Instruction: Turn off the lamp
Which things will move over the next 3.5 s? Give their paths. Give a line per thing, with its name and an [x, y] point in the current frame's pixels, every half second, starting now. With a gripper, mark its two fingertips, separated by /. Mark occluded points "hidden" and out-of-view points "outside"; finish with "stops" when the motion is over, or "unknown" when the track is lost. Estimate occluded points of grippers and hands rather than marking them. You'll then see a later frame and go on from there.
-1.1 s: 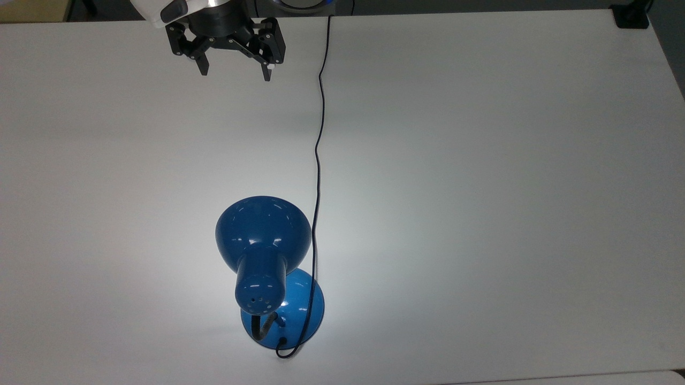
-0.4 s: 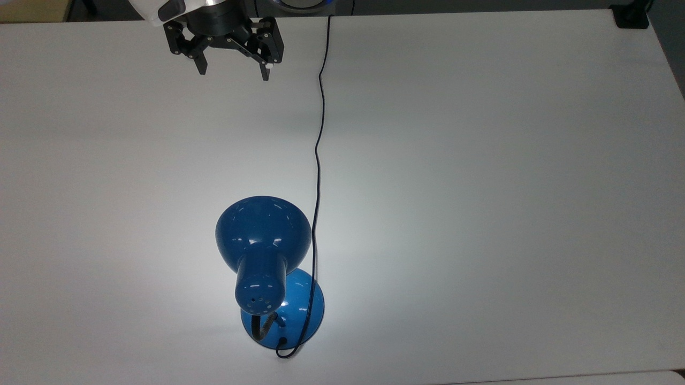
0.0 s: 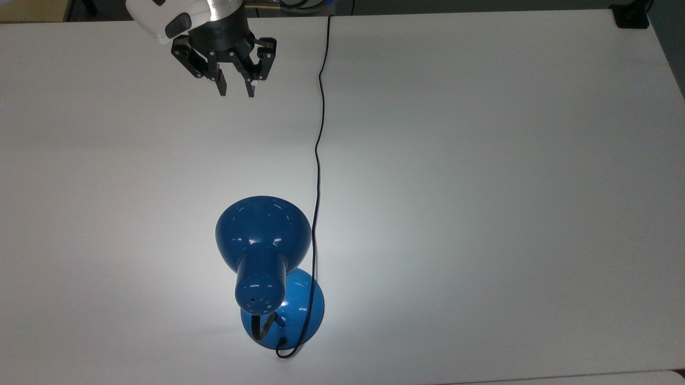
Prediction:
gripper: [225, 93]/[251, 94] [246, 172]/[247, 172] [264, 245]/[265, 245] [278, 268]/[278, 268] [287, 279]/[287, 279] [288, 279]/[288, 279] [283, 239]/[284, 239] [250, 119]/[261, 120]

